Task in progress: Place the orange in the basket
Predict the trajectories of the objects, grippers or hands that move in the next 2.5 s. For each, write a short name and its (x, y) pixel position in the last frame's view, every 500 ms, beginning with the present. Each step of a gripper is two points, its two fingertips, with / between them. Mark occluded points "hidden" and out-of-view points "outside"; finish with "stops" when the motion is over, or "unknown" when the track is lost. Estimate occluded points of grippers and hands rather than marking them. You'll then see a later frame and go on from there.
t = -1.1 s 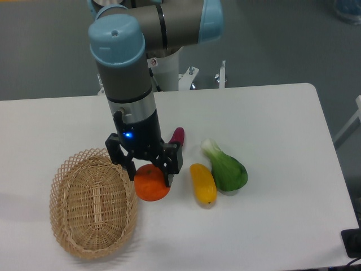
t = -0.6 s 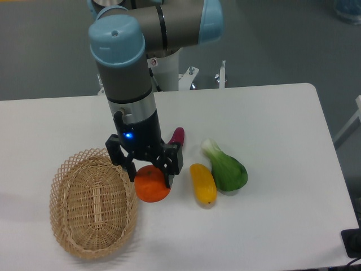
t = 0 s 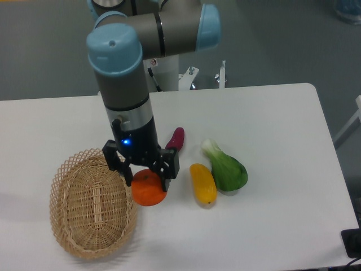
orange: (149, 187) (115, 207) (104, 222) (99, 232) (104, 230) (103, 229)
gripper: (166, 188)/(133, 183) (131, 206)/(98, 205) (104, 217)/(74, 214) (104, 221)/(76, 218) (103, 222)/(73, 218) (103, 221)/(70, 217)

